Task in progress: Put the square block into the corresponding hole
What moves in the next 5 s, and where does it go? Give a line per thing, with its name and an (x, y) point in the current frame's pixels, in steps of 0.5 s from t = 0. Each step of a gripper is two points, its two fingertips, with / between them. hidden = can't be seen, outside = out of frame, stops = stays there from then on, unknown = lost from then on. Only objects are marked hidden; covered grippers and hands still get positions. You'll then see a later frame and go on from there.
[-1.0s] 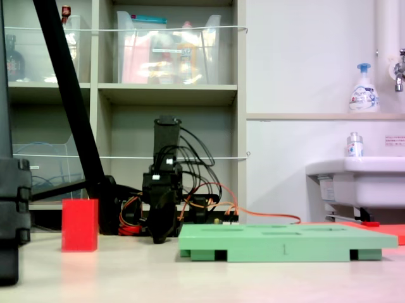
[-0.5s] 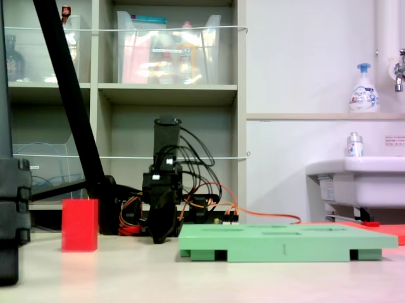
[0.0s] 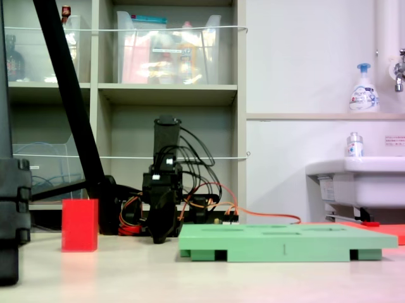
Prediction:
red square block: (80, 225) (80, 225) (80, 225) (80, 225) (80, 225) (80, 225) (79, 225) (82, 223) (90, 213) (121, 173) (179, 179)
black robot gripper: (156, 242)/(161, 242) (134, 214)/(155, 221) (112, 185)/(149, 200) (87, 164)/(139, 188) (53, 177)/(119, 213) (42, 203)/(110, 238) (45, 218)/(103, 236) (58, 227)/(104, 227) (72, 215)/(112, 215) (105, 172)/(142, 174) (161, 180)/(200, 179)

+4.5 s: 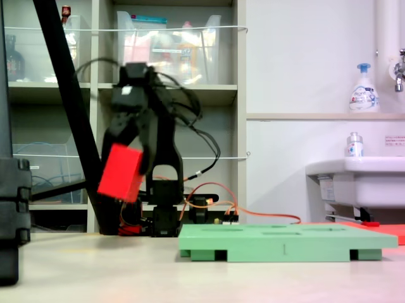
red square block: (121, 173) (179, 179) (237, 185) (278, 194) (281, 207) (283, 220) (283, 229) stops
black robot gripper: (105, 172)/(142, 174) (161, 180)/(200, 179) (217, 188)/(258, 183) (257, 199)/(298, 192) (260, 212)/(301, 205) (254, 222)/(305, 219) (235, 193)/(306, 203) (280, 91)/(285, 90) outside outside (156, 242)/(161, 242)

